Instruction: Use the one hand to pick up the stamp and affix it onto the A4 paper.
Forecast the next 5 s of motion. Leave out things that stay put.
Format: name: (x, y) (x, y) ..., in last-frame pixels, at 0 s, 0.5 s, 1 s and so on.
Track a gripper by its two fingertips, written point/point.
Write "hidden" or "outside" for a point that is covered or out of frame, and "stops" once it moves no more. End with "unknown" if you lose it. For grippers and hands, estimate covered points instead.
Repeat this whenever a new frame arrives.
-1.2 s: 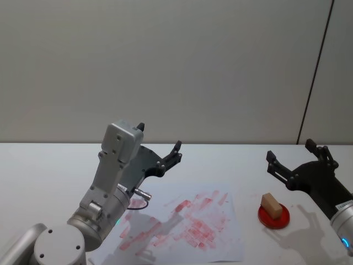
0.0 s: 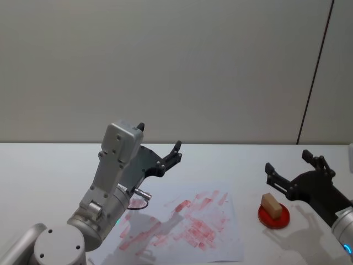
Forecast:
wooden block stamp: (271, 206) (271, 206) (271, 206) (271, 206) (271, 206) (270, 206) (262, 199) (242, 197) (226, 207) (219, 218) (219, 221)
robot's right gripper: (269, 166)/(303, 153) (268, 186)/(301, 171) (265, 202)/(296, 186) (260, 211)/(289, 196) (260, 210)/(283, 199) (265, 204)/(274, 199) (262, 194)/(269, 191) (237, 193)/(243, 189) (221, 206)/(227, 201) (215, 217)/(221, 212) (214, 222)/(220, 217)

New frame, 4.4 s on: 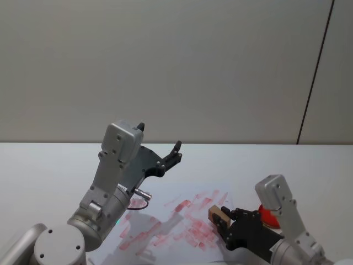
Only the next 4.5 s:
wooden block stamp: (220, 218) (219, 221) (218, 224) (231, 206) (245, 189) (256, 186) (265, 192) (273, 198) (274, 204) (274, 204)
robot's right gripper: (215, 216)/(222, 211) (214, 222)/(220, 217) (214, 224)/(220, 219) (217, 211)/(223, 206) (237, 182)/(244, 178) (259, 182)/(266, 179) (268, 189)/(275, 186) (269, 195)/(275, 191) (267, 200)/(276, 195) (261, 198)/(284, 186)

